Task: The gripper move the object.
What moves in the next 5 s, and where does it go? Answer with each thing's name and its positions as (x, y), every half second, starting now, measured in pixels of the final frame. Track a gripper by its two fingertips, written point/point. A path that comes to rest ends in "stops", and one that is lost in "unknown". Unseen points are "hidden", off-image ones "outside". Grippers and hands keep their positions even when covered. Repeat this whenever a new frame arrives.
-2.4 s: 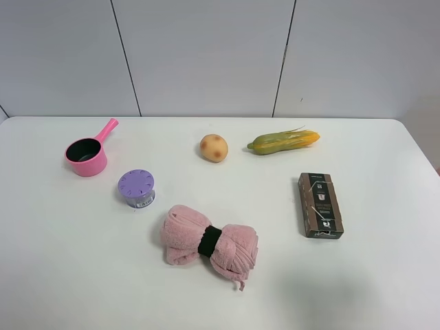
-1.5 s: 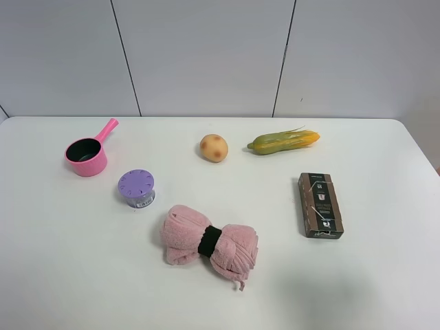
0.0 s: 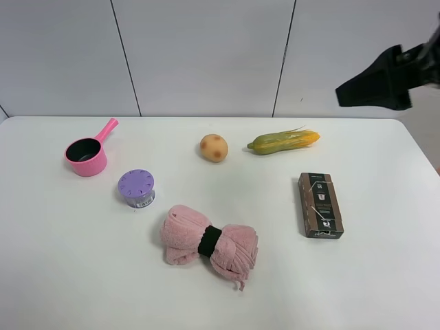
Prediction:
rolled pink towel with black band: (209, 243) (209, 243) (209, 243) (209, 243) (209, 243) (209, 243) (210, 239) (210, 227) (191, 183) (157, 103) (163, 111)
black robot gripper: (340, 105)/(336, 91) (233, 177)/(225, 167) (187, 227)/(191, 215) (189, 245)/(202, 226) (203, 264)/(215, 232) (205, 269)/(215, 237) (205, 261)/(214, 235) (205, 244)/(214, 223) (186, 196)/(197, 181) (153, 115)/(165, 103) (159, 122)/(170, 111)

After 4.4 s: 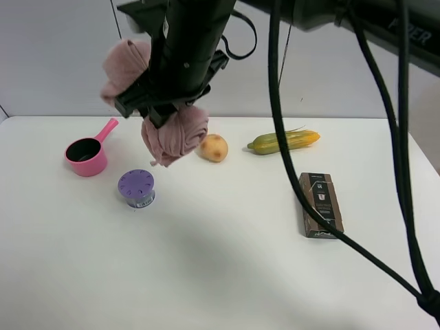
rolled pink towel with black band: (155, 102) (162, 109) (165, 117) (157, 124) (161, 144) (164, 148) (166, 151) stops
black robot gripper: (152, 114)/(164, 102) (158, 120)/(169, 109) (161, 127)/(172, 117) (153, 136)/(166, 126) (154, 154)/(169, 143) (152, 159)/(174, 142) (148, 162)/(178, 141) (147, 152)/(183, 127) (156, 118)/(195, 86) (174, 82)/(213, 44) (206, 49)/(242, 8)

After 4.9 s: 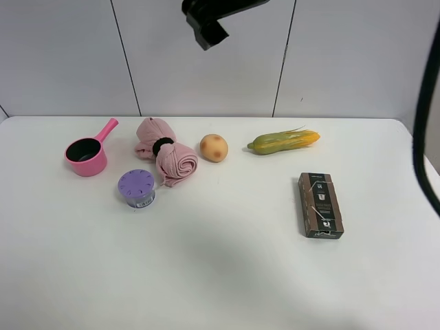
black robot gripper: (206, 49)/(242, 8) outside outside outside outside outside (420, 264)/(421, 249) outside outside outside outside

